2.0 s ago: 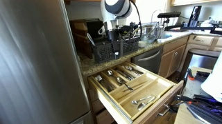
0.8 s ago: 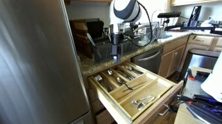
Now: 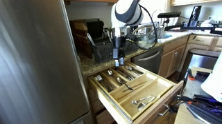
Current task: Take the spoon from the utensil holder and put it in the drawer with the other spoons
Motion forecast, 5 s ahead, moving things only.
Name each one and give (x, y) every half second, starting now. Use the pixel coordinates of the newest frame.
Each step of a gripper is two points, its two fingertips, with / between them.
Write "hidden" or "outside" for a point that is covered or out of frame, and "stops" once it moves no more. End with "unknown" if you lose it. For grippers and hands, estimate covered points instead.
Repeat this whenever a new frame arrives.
gripper: (122, 64)/(117, 66) (126, 67)/(121, 70) (128, 69)/(123, 72) (126, 69)/(120, 71) (127, 69)/(121, 72) (126, 69)/(119, 72) (126, 69)/(118, 71) (126, 70)/(118, 71) (128, 76)/(120, 78) (128, 79)/(120, 81) (128, 79)/(120, 81)

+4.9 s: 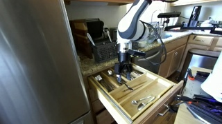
gripper: (128, 79)/(120, 81) (128, 80)/(120, 82) (130, 82)/(121, 84) (130, 83)/(121, 85) (130, 84)/(121, 86) (130, 86)/(121, 88) (131, 88)/(122, 90) stops

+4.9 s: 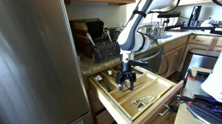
silver metal spoon: (125, 84) (125, 84) (125, 84) (125, 84) (123, 85) (122, 85) (121, 84) (120, 83) (119, 80) (119, 78) (119, 77)
gripper: (131, 88)/(122, 90) (132, 89)/(122, 91) (130, 92)/(124, 93) (130, 92)/(125, 93) (129, 93)/(128, 93) (129, 93)/(128, 93) (128, 92)/(128, 92) (128, 91)/(127, 91) (128, 87)/(127, 87) (128, 85)/(127, 85) (127, 83)/(126, 83)

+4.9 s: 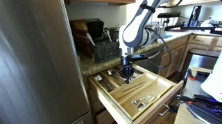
gripper: (127, 83)/(127, 83) (125, 81)/(125, 81) (125, 81)/(124, 81) (125, 81)/(124, 81) (125, 81)/(124, 81) (125, 80)/(124, 80) (125, 80)/(125, 80) (125, 79)/(125, 80) (126, 79)/(125, 79) (125, 77)/(125, 77) (126, 76)/(125, 76)

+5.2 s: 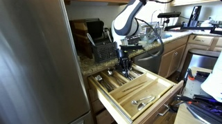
silver metal spoon: (119, 73) (119, 73) (119, 72) (119, 72) (118, 73) (118, 74) (118, 73) (117, 73) (117, 74) (117, 78) (118, 79)

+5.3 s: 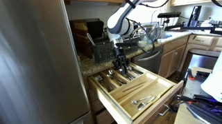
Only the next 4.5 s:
gripper: (126, 73)/(123, 74) (129, 74)/(122, 76) (129, 73)/(120, 76) (130, 74)/(120, 76) (128, 75)/(119, 78) (129, 76)/(119, 79) (129, 77)/(119, 80) (129, 79)/(118, 82) (129, 81)/(119, 85) (129, 83)/(118, 86)

